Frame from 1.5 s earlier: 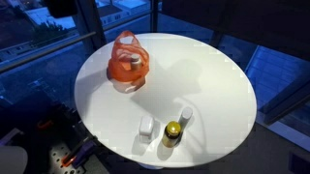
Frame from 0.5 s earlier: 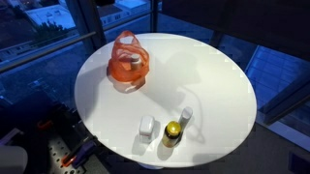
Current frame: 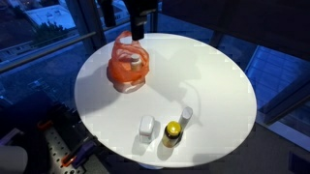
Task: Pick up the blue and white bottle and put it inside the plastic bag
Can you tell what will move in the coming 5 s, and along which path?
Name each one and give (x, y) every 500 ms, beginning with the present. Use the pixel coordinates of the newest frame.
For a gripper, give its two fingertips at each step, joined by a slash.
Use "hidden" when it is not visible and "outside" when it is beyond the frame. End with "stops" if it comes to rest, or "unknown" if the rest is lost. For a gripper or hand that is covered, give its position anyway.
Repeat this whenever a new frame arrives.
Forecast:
gripper: (136, 40)/(112, 28) (148, 72)/(127, 58) (148, 88)/(134, 72) (147, 89)/(133, 74) (148, 96)/(137, 79) (148, 109)/(140, 88) (148, 122)/(144, 99) (150, 132)/(147, 109) (149, 139)/(147, 115) (147, 141)/(146, 117) (146, 136)/(146, 120)

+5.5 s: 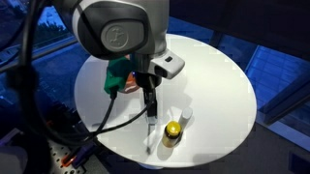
blue and white bottle: (151, 114) (152, 87) (143, 64) (131, 55) (120, 50) (120, 51) (120, 50) (122, 52) (125, 54) (128, 55) (130, 57)
gripper: (150, 117)/(148, 104) (152, 88)/(148, 78) (144, 63)/(137, 56) (131, 53)/(124, 48) (122, 51)/(115, 45) (122, 51)/(115, 46) (123, 51)/(115, 46) (121, 54)/(113, 49) (126, 54)/(119, 49) (133, 56)/(126, 52) (136, 59)/(129, 55)

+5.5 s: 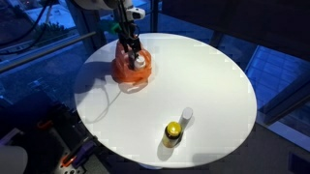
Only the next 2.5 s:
gripper: (137, 58)/(127, 53) (137, 55)/(128, 50) (140, 49)/(130, 44) (142, 41)/(132, 36) (145, 34)/(133, 27) (145, 24)/(130, 16)

